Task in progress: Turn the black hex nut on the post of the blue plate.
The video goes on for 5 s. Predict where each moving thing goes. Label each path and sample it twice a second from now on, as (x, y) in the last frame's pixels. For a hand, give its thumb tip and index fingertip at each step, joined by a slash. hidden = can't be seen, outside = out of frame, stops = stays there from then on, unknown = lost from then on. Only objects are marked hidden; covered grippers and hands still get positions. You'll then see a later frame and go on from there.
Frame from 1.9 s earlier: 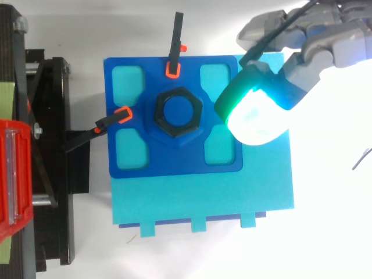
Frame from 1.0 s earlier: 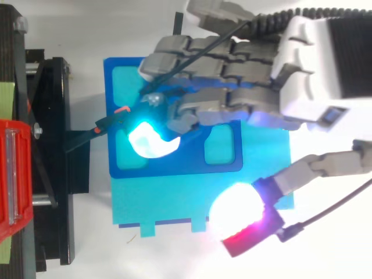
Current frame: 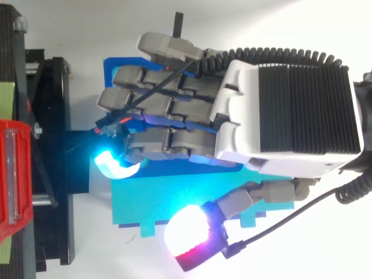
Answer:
five-fingered robot hand: (181, 235)/(110, 164) (181, 239)/(111, 168) (177, 243)/(110, 173) (175, 240)/(115, 174) (174, 235)/(121, 173) (183, 221)/(139, 166) (185, 209)/(138, 153) (189, 188)/(141, 134) (197, 163)/(140, 113) (183, 171)/(128, 118) (169, 179)/(115, 123)

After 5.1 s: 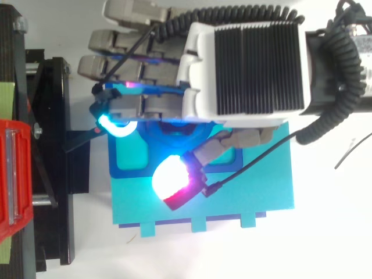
five-fingered robot hand: (166, 181)/(113, 124) (167, 198)/(117, 142) (175, 188)/(125, 134) (183, 166)/(132, 112) (190, 142)/(139, 89) (187, 139)/(135, 83) (170, 174)/(119, 111) (173, 187)/(129, 126) (181, 180)/(136, 123) (184, 163)/(137, 107) (192, 145)/(143, 91)

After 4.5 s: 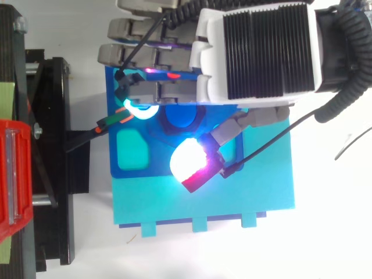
five-fingered robot hand: (184, 163)/(137, 107) (192, 145)/(143, 91) (182, 162)/(133, 103) (172, 196)/(126, 133) (175, 206)/(133, 144) (182, 188)/(137, 129) (188, 165)/(141, 108) (196, 141)/(146, 88) (200, 130)/(148, 77) (190, 170)/(133, 113) (185, 190)/(133, 135)

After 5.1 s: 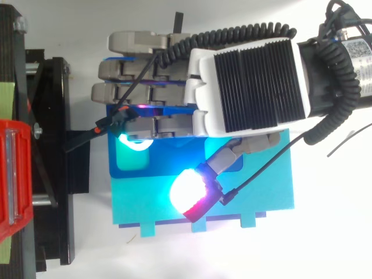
five-fingered robot hand: (184, 194)/(133, 139) (186, 189)/(136, 135) (190, 177)/(139, 126) (195, 161)/(138, 111) (191, 167)/(132, 114) (187, 173)/(126, 118) (177, 205)/(118, 147) (176, 209)/(124, 153) (180, 195)/(130, 140) (186, 178)/(135, 125) (191, 162)/(140, 109)

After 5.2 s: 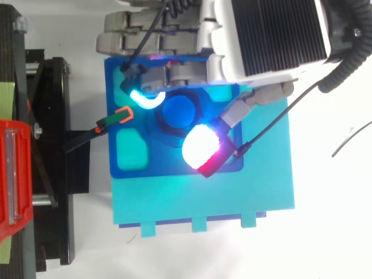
five-fingered robot hand: (196, 150)/(143, 97) (208, 120)/(158, 69) (200, 140)/(148, 84) (191, 172)/(142, 114) (185, 191)/(137, 131) (186, 189)/(137, 130) (188, 183)/(138, 125) (191, 176)/(139, 120) (196, 160)/(143, 104) (198, 151)/(143, 95) (183, 182)/(127, 122)

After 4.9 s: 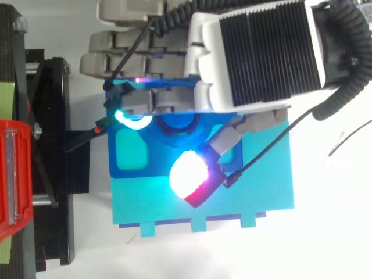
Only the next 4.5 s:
five-fingered robot hand: (184, 178)/(129, 118) (177, 201)/(118, 140) (180, 196)/(130, 139) (186, 181)/(137, 127) (192, 163)/(139, 113) (200, 148)/(142, 103) (194, 154)/(137, 106) (186, 166)/(130, 113) (184, 172)/(128, 124) (188, 160)/(132, 123)

